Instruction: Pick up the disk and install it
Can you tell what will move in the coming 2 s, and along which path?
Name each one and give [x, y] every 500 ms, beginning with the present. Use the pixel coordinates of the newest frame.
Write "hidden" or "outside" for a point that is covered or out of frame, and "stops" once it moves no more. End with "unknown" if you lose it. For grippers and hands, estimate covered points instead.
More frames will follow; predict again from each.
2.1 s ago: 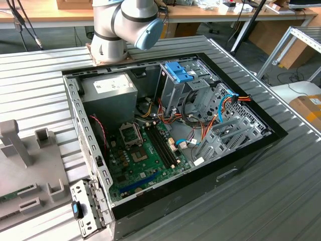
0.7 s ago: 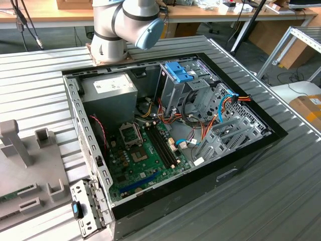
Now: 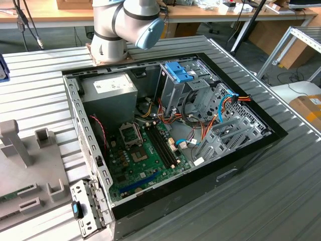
hard disk in blue caddy: [3, 68] [8, 53] [14, 43] [21, 40] [25, 38]

